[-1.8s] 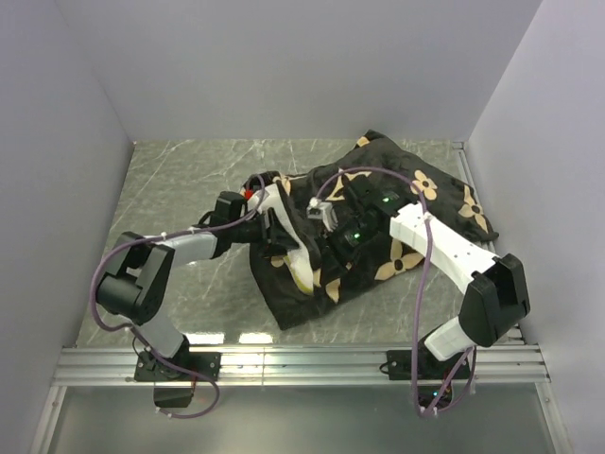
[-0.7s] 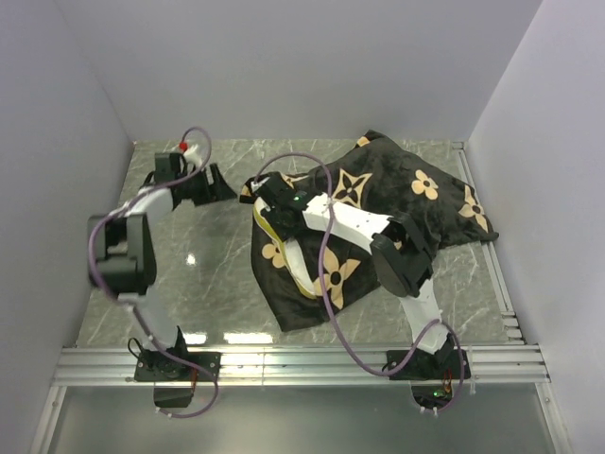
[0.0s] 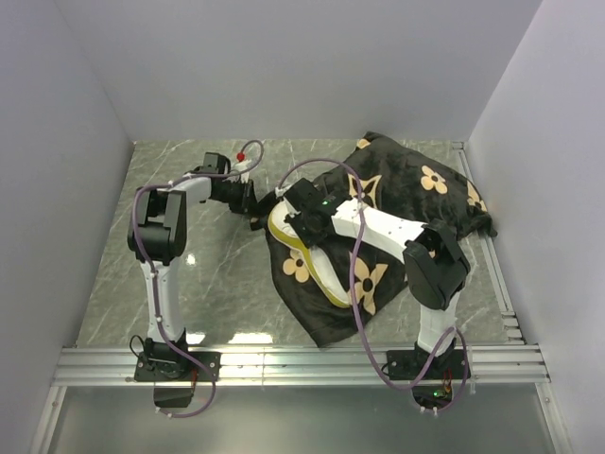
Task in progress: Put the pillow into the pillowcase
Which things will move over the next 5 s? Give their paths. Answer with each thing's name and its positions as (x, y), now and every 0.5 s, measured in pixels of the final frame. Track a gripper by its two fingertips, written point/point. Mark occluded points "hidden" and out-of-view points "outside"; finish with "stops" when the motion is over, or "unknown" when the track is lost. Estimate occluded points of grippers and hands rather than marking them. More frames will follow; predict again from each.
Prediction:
black flower-patterned pillowcase: (367, 232) (352, 216) (353, 218) (354, 219) (337, 221) (332, 220) (333, 216) (328, 217) (324, 220) stops
white pillow with yellow band: (359, 222) (366, 203) (360, 205) (359, 205) (345, 203) (336, 204) (332, 204) (325, 205) (320, 207) stops
robot's left gripper: (262, 216)/(262, 216) (205, 204)/(205, 204) (193, 198)/(207, 198) (195, 202)/(214, 199) (202, 226)/(225, 224) (230, 221)/(253, 216) (247, 213)/(267, 205) (237, 203)/(253, 200) (223, 221)/(244, 218) (245, 226)/(268, 221) (243, 230)/(265, 229)
robot's right gripper: (307, 243)/(311, 241) (322, 225)/(326, 223) (294, 236)/(316, 220) (293, 243)/(313, 222) (287, 222)/(288, 221) (262, 207)/(264, 207) (265, 196)/(266, 197) (260, 185)/(261, 187) (260, 188)/(260, 190) (260, 184)/(260, 186) (261, 181)/(261, 184)

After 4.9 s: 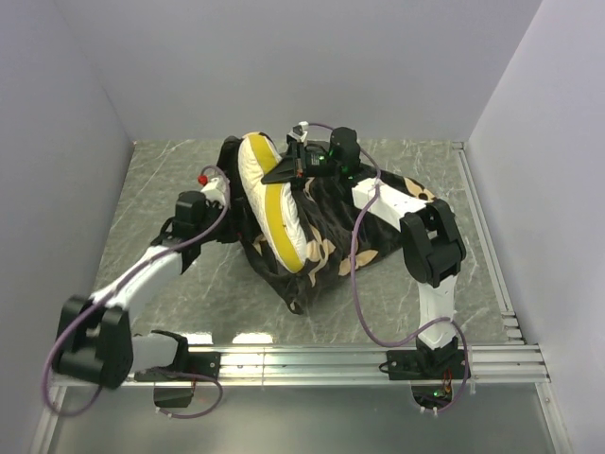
black flower-patterned pillowcase: (323, 218) (322, 218) (321, 215) (318, 214) (310, 216) (302, 218) (296, 220) (315, 234) stops
white pillow with yellow band: (319, 204) (319, 203) (318, 205) (315, 207) (307, 210) (300, 214) (297, 217) (313, 228) stops
robot's left gripper: (245, 230)/(266, 227) (249, 237)/(271, 231) (257, 223)/(281, 217) (207, 216)/(235, 210) (175, 202)/(191, 201) (192, 178)/(192, 178) (193, 182)/(193, 182) (201, 243)/(203, 242) (202, 210)/(216, 210) (216, 230)/(228, 233) (218, 234)/(221, 234)
robot's right gripper: (261, 182)/(261, 184) (260, 179)/(261, 181) (262, 176)/(262, 179) (269, 186)/(270, 187) (268, 198)/(270, 198) (245, 216)/(247, 215) (251, 228)/(253, 227) (260, 244)/(261, 244) (258, 248)/(260, 248) stops

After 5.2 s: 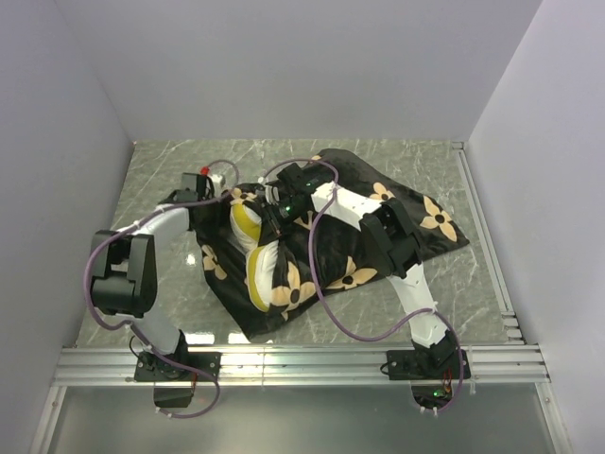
robot's left gripper: (215, 228)/(215, 228) (228, 200)/(228, 200) (238, 227)/(238, 227) (245, 223)/(245, 223) (249, 218)/(249, 218) (232, 212)/(240, 207) (217, 232)/(229, 226) (189, 228)/(201, 217) (194, 249)/(206, 237) (232, 253)/(239, 248) (236, 257)/(244, 252)
robot's right gripper: (261, 251)/(263, 250) (255, 250)/(257, 249) (252, 239)/(258, 241) (269, 229)/(281, 231) (253, 266)/(276, 260) (252, 262)/(278, 254) (251, 264)/(278, 250) (247, 280)/(274, 263) (265, 269)/(265, 268) stops

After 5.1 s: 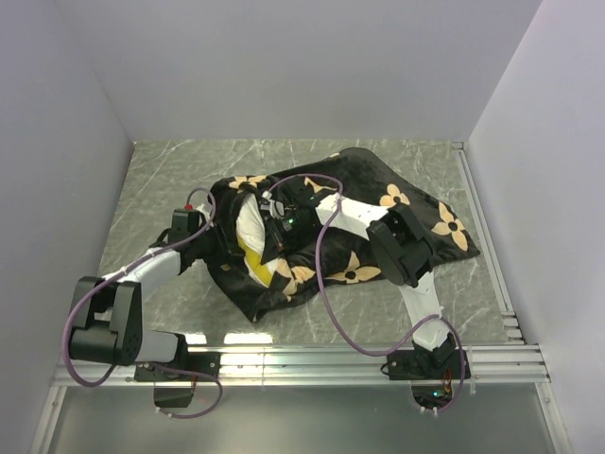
black flower-patterned pillowcase: (325, 227) (325, 227) (326, 227) (328, 227) (333, 223) (333, 221) (335, 221) (346, 221) stops
robot's left gripper: (237, 258)/(244, 253) (236, 260)/(243, 256) (237, 265)/(249, 258) (248, 257)/(251, 256) (255, 250)/(255, 250) (270, 241)/(270, 241) (251, 233)/(261, 232) (236, 223)/(247, 222) (261, 223)/(275, 220) (271, 223)/(278, 220) (273, 223)/(276, 222)
robot's right gripper: (262, 266)/(263, 266) (262, 265)/(263, 265) (262, 264)/(263, 264) (262, 261)/(263, 262) (261, 229)/(263, 229) (249, 243)/(251, 244) (251, 244)/(262, 244) (283, 246)/(287, 245) (283, 253)/(286, 252) stops

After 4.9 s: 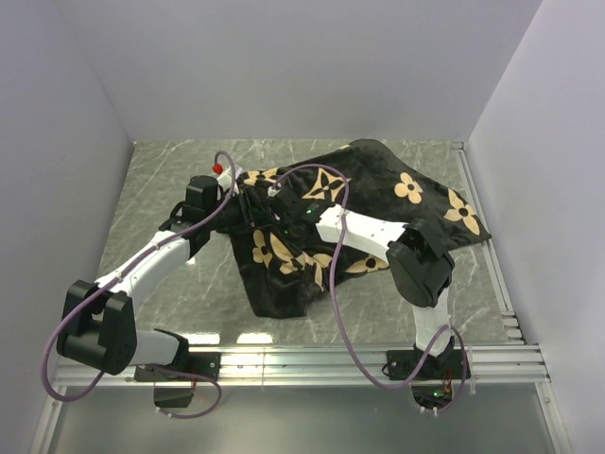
black flower-patterned pillowcase: (347, 221) (347, 221) (347, 221) (346, 221) (345, 221) (345, 221) (344, 224) (340, 222) (331, 213) (323, 205) (319, 200)
robot's left gripper: (273, 223)/(277, 221) (269, 224)/(274, 222) (269, 227)/(271, 226) (265, 229)/(265, 229) (246, 236)/(246, 236) (247, 239)/(247, 239) (288, 230)/(288, 230) (233, 199)/(246, 193) (188, 235)/(207, 239) (197, 252)/(216, 271) (199, 242)/(216, 253)
robot's right gripper: (285, 251)/(287, 250) (283, 251)/(286, 250) (284, 251)/(287, 250) (285, 251)/(288, 250) (284, 241)/(290, 240) (286, 231)/(286, 231) (289, 215)/(289, 215) (275, 202)/(275, 202) (252, 149)/(265, 150) (401, 215)/(423, 214) (425, 275)/(445, 278)

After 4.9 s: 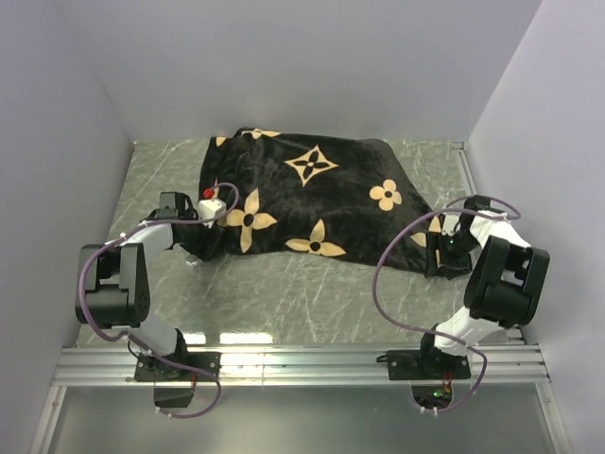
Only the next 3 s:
black flower-patterned pillowcase: (320, 201) (314, 189) (325, 177) (335, 200) (321, 223) (315, 215) (315, 215)
robot's left gripper: (199, 242)/(216, 254) (207, 241)/(207, 241) (177, 159)/(177, 159) (128, 114)/(128, 114) (177, 146)/(193, 151) (134, 142)/(166, 140) (168, 204)/(197, 205)
robot's right gripper: (425, 275)/(447, 278) (429, 258)/(429, 258) (481, 146)/(481, 146) (556, 105)/(556, 105) (459, 121)/(461, 122) (449, 129)/(476, 133) (407, 236)/(433, 236)

